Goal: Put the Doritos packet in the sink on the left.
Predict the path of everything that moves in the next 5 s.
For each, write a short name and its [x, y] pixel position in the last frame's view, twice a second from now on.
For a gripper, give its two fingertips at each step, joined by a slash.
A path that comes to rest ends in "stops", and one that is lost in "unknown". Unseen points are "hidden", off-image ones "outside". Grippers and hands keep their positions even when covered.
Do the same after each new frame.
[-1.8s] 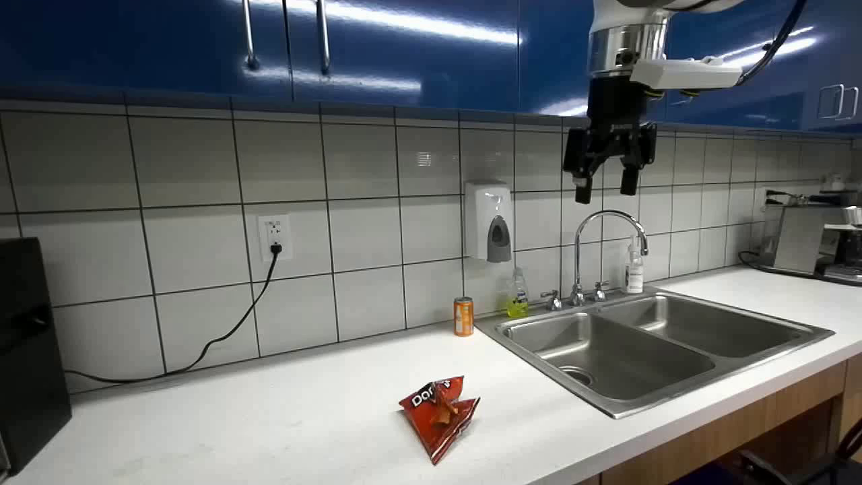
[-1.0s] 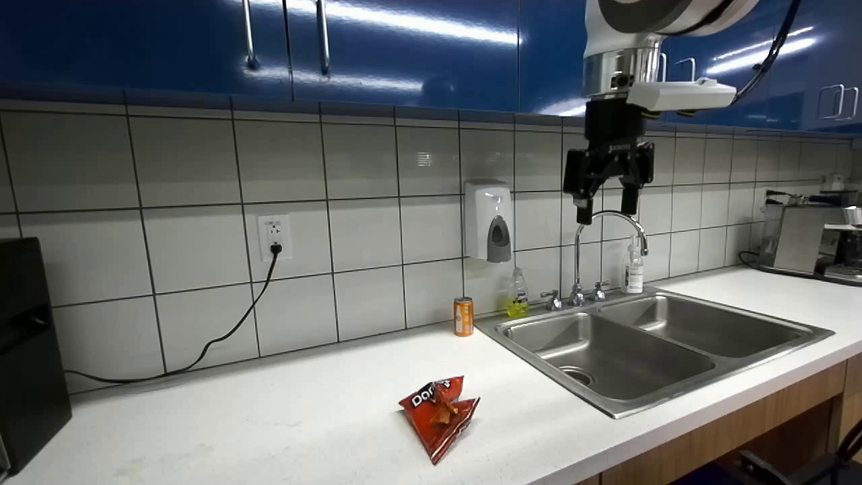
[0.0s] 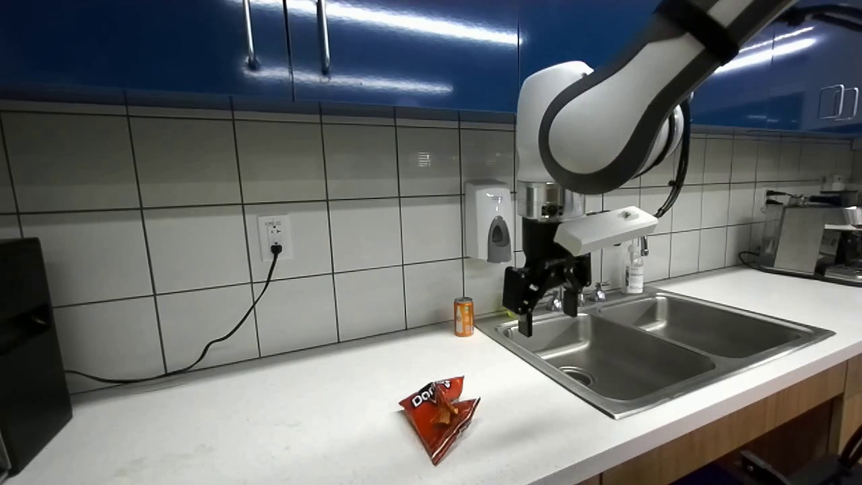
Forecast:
red Doritos packet: [439, 415] [439, 415] [439, 415] [439, 415] [439, 415] [439, 415] [440, 415] [444, 414] [447, 414] [445, 410] [443, 385]
gripper: [566, 313]/[528, 332] [539, 351]/[492, 368] [519, 360]/[470, 373] [503, 365]/[456, 378] [489, 380]/[442, 394] [477, 385]/[430, 400] [471, 388]/[425, 404] [460, 400]/[437, 408] [448, 407]/[447, 407] [446, 404]/[446, 404] [440, 379]/[440, 379]

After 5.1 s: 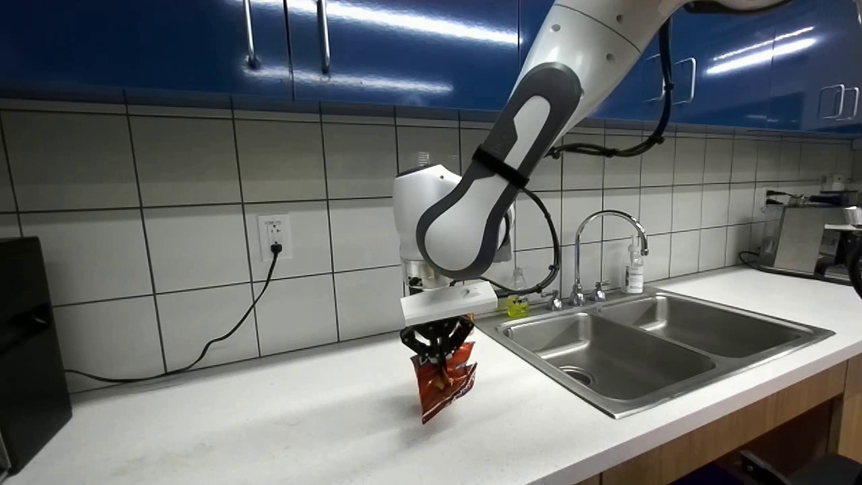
red Doritos packet: [443, 377] [465, 357] [499, 342] [537, 328] [581, 317] [618, 310] [625, 312] [624, 318] [625, 333] [627, 348] [625, 361]
gripper: [442, 371]/[441, 371] [462, 349]/[462, 349] [497, 333]/[496, 333] [538, 320]/[537, 320] [583, 312]/[583, 312] [620, 305]/[619, 305] [626, 311]/[626, 311] [624, 311]/[623, 311] [623, 318]/[622, 318] [623, 337]/[623, 337] [628, 359]/[627, 359]

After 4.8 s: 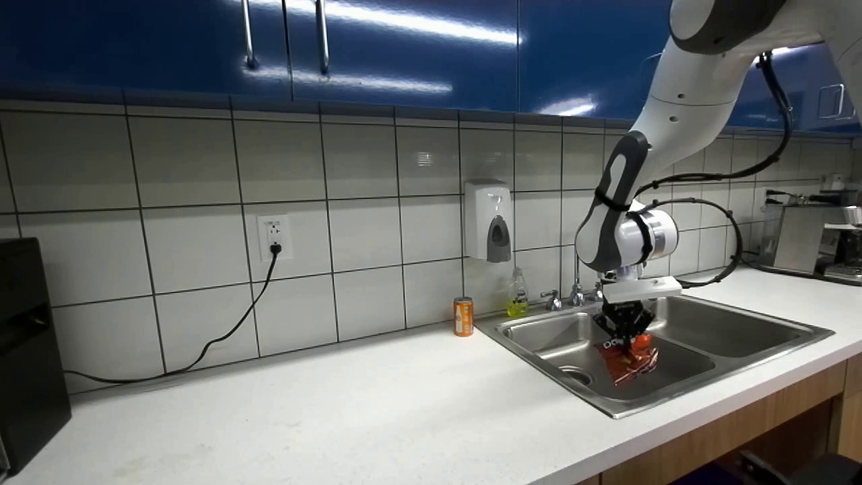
red Doritos packet: [628, 357] [621, 367] [615, 376] [607, 377] [601, 379] stops
gripper: [627, 352]/[627, 352] [625, 366]/[625, 366] [614, 372]/[613, 372] [605, 374]/[604, 374] [602, 375]/[602, 376] [602, 377]/[601, 377] [608, 374]/[597, 377] [612, 355]/[582, 361] [606, 340]/[574, 345] [612, 330]/[579, 336] [628, 328]/[592, 334]

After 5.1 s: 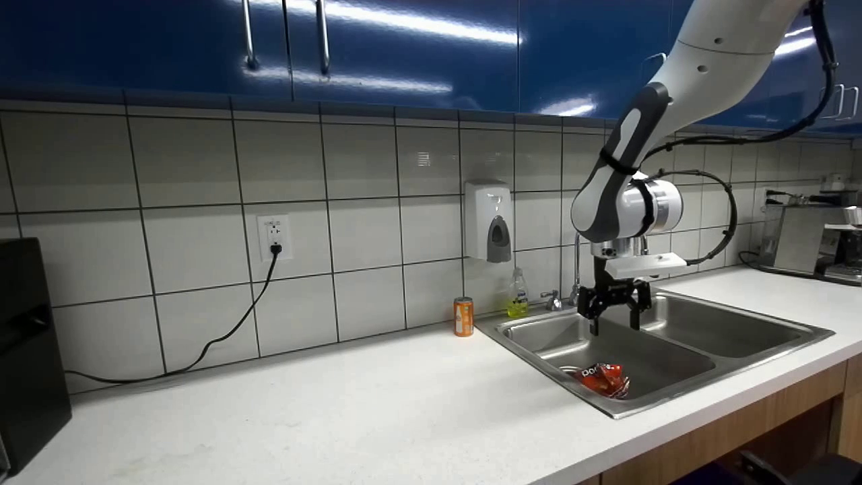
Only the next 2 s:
gripper: [633, 328]/[597, 334] [649, 333]/[616, 345] [630, 346]/[603, 362] [620, 354]/[597, 373] [620, 354]/[597, 373]

